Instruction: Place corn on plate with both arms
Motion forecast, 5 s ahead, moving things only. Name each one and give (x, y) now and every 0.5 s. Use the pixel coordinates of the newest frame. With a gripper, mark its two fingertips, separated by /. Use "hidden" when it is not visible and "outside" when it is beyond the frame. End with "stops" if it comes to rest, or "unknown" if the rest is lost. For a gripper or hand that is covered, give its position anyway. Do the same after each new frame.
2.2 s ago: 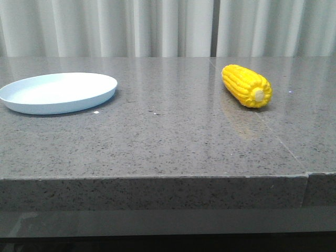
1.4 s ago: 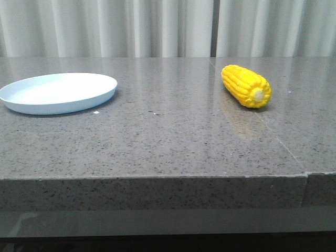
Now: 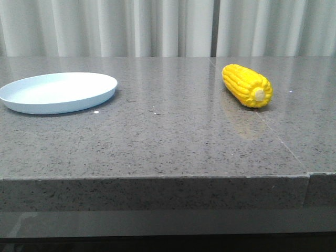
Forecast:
light blue plate: (58, 93) (58, 93) (58, 93) (58, 93) (58, 93) (60, 97) (96, 89) (147, 77) (151, 96) stops
robot's left gripper: outside outside outside outside outside/(24, 87) (10, 89)/(14, 88) (37, 53)/(38, 53) (96, 63)/(97, 62) (90, 76)/(110, 69) (44, 21)/(49, 20) outside

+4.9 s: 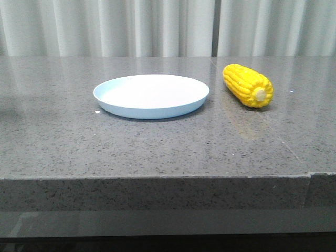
yellow corn cob: (247, 86) (247, 86) (247, 86) (247, 86) (247, 86) (247, 86) (249, 84) (224, 56) (163, 66) (149, 87) (143, 87)
robot's right gripper: outside outside outside outside (315, 20)/outside (234, 55)/(266, 63) (231, 81)/(253, 85) (211, 43)/(235, 48) (145, 64)/(170, 70) (136, 80)/(162, 88) (129, 34)/(159, 46)

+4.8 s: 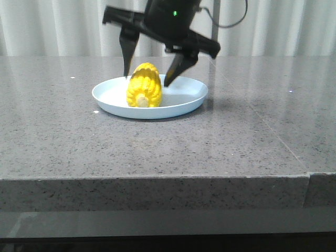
robot's right gripper: (131, 71)/(163, 80) (151, 24)/(160, 27) (229, 26)/(229, 26) (326, 17)/(326, 17) outside outside outside stops

